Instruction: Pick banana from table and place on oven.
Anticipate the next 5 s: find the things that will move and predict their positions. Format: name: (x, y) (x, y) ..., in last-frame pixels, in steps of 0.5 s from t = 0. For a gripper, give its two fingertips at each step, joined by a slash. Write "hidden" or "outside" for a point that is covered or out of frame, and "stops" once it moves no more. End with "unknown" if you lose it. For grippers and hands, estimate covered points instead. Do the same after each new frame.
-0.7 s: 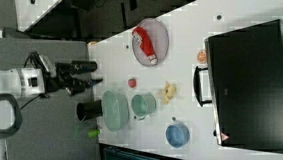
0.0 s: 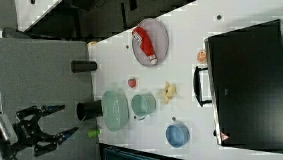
yellow plush peeled banana: (168, 92) (168, 92) (168, 92) (168, 92) (168, 93) (167, 93) (162, 89) (137, 88) (111, 91) (161, 91) (203, 89)
black two-finger gripper: (79, 127)/(65, 107) (114, 117)/(101, 99) (148, 107)/(138, 91) (164, 102)/(155, 90) (168, 101)/(160, 91) (171, 100)/(165, 93) (165, 94)/(159, 89) (142, 94)/(134, 89) (116, 98)/(105, 92) (167, 99)/(155, 92) (208, 98)/(197, 90)

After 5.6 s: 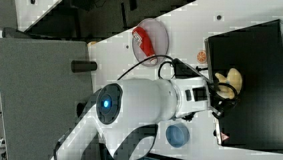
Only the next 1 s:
black two-finger gripper: (235, 95)/(224, 87) (214, 104)/(196, 89) (198, 111)/(174, 91)

